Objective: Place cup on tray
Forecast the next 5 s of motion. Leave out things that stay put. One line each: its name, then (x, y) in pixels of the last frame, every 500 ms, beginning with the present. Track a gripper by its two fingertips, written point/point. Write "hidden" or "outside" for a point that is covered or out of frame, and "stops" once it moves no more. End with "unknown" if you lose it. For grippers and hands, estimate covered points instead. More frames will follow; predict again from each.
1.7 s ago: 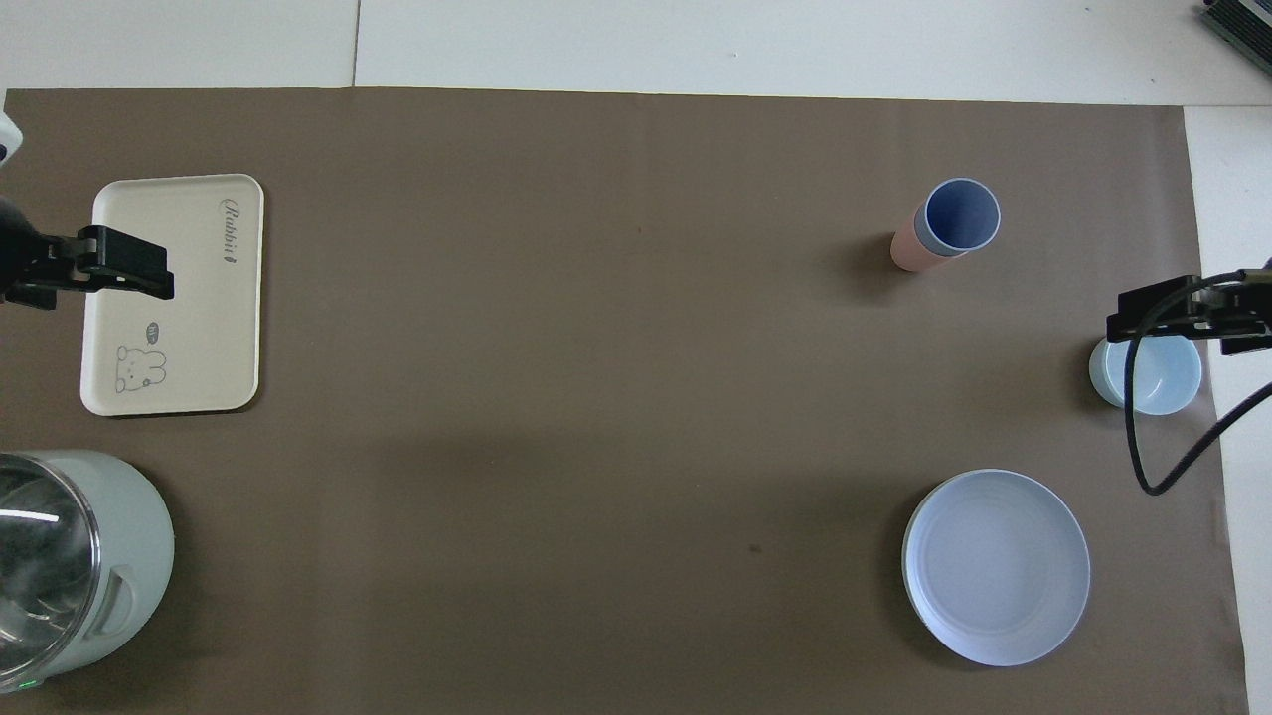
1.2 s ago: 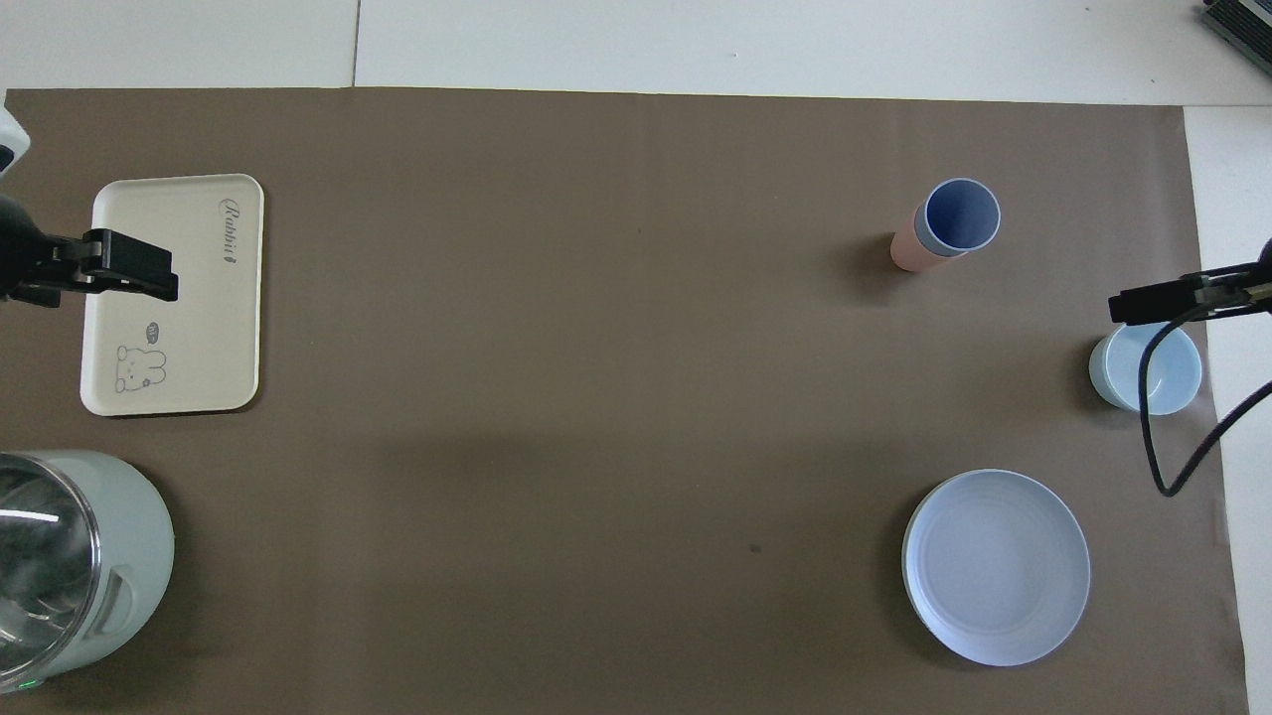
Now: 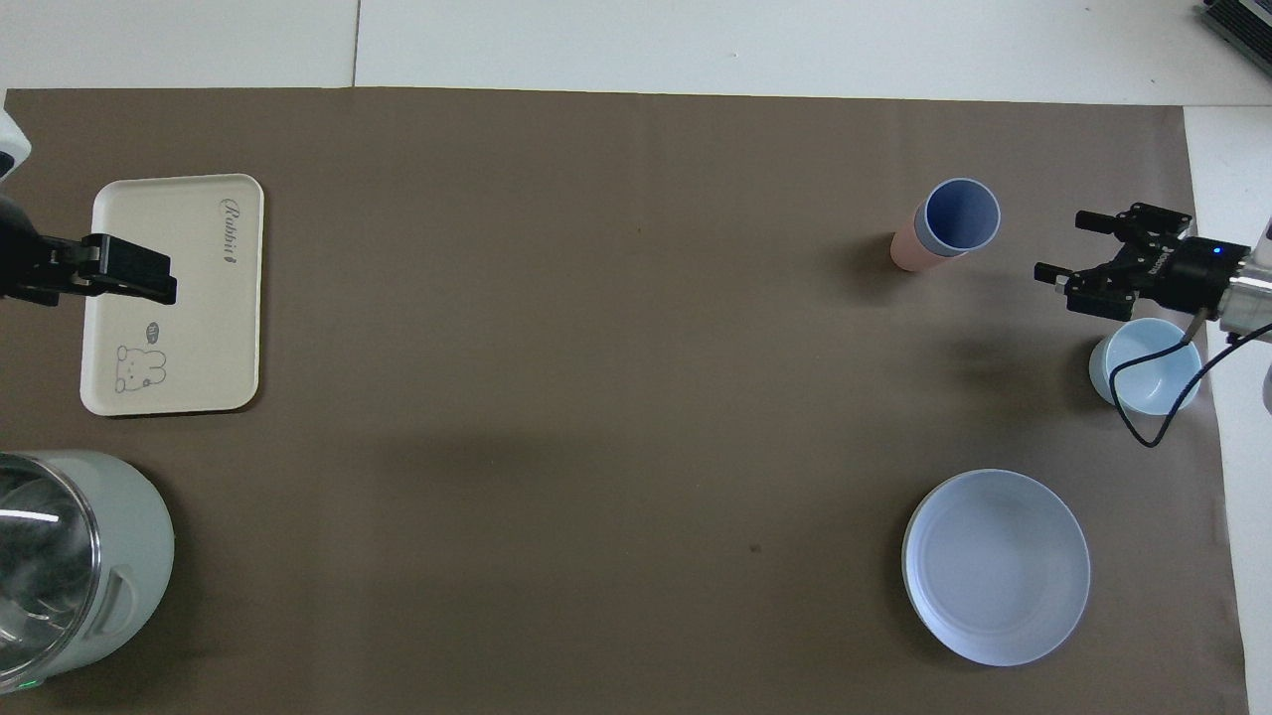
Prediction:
blue cup: (946, 224) (946, 224) (942, 221) (936, 218) (937, 222) (938, 225) (942, 220) (922, 186) (893, 189) (826, 241) (783, 272)
pink cup: (932, 234) (932, 234) (929, 234) (924, 233) (923, 235) (922, 238) (928, 231) (915, 204) (897, 208) (843, 257) (807, 287)
robot's left gripper: (165, 290)/(54, 293) (164, 290)/(53, 293) (164, 290)/(53, 293) (165, 291)/(54, 293) (169, 291)/(59, 293) (170, 291)/(59, 293) (170, 291)/(59, 293) (168, 291)/(57, 293) (209, 261)/(108, 267) (499, 196)/(428, 242) (676, 227)/(606, 277)
robot's right gripper: (1078, 218)/(1038, 267) (1021, 208)/(981, 258) (992, 203)/(952, 253) (969, 224)/(930, 272) (964, 225)/(925, 274) (940, 218)/(900, 266) (931, 214)/(896, 255) (918, 184)/(874, 222) (916, 180)/(872, 230) (856, 234)/(818, 296) (819, 271)/(785, 335)

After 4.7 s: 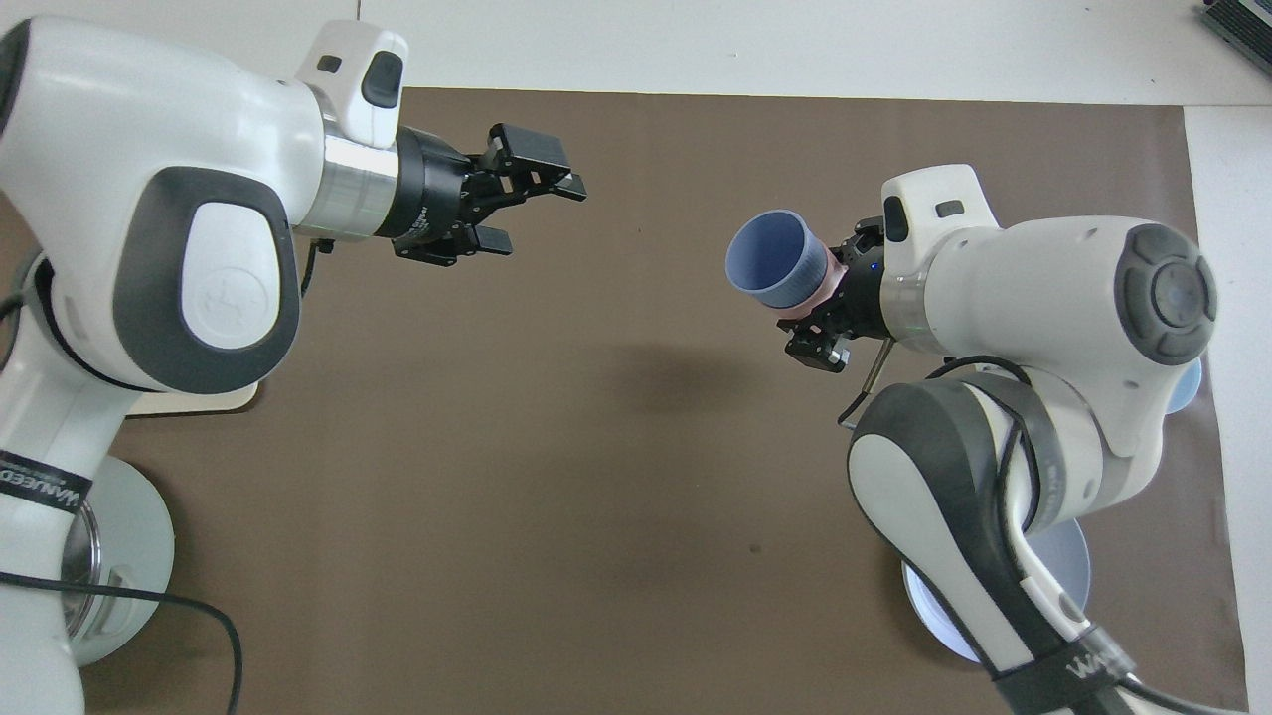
blue cup: (787, 268) (780, 275) (772, 276) (756, 270) (667, 226) (410, 179) (172, 235) (101, 271) (134, 276) stops
pink cup: (809, 284) (805, 289) (799, 290) (793, 292) (790, 290) (839, 260) (946, 207) (987, 195) (992, 208) (975, 225) (967, 245)
robot's left gripper: (585, 188)/(518, 240) (715, 256)/(646, 303) (763, 287)/(710, 324) (736, 295)/(729, 300) (629, 231)/(625, 235) (377, 186)/(373, 189) (124, 240)/(120, 242) (58, 280)/(53, 281) (98, 280)/(90, 283) (115, 270)/(65, 285) (100, 245)/(8, 247)
robot's right gripper: (823, 261)/(787, 323) (824, 266)/(790, 331) (816, 264)/(782, 331) (811, 270)/(777, 336) (810, 268)/(776, 335) (861, 237)/(821, 300) (965, 187)/(923, 241) (992, 175)/(946, 215) (1002, 188)/(956, 224) (980, 208)/(936, 243) (976, 227)/(933, 262)

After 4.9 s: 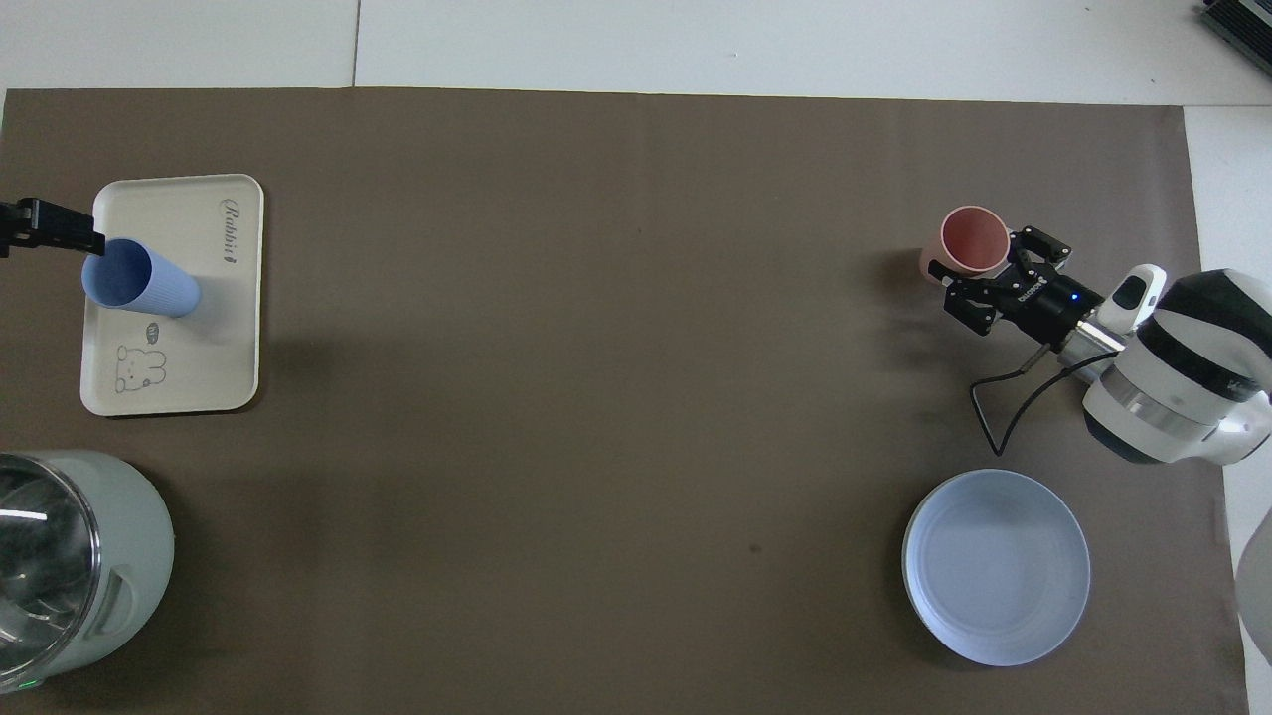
robot's left gripper: (93, 246)/(3, 249) (128, 253)/(16, 245) (136, 330)/(16, 321) (176, 312)/(60, 310) stops
robot's right gripper: (973, 227)/(931, 262) (987, 225)/(936, 267) (999, 221)/(946, 263) (1021, 204)/(961, 247) (1038, 170)/(976, 224) (1086, 181)/(1019, 238) (1178, 252)/(1085, 274) (1215, 335)/(1114, 322) (1236, 346)/(1134, 331) (1250, 340)/(1142, 330) (1248, 330)/(1137, 319)

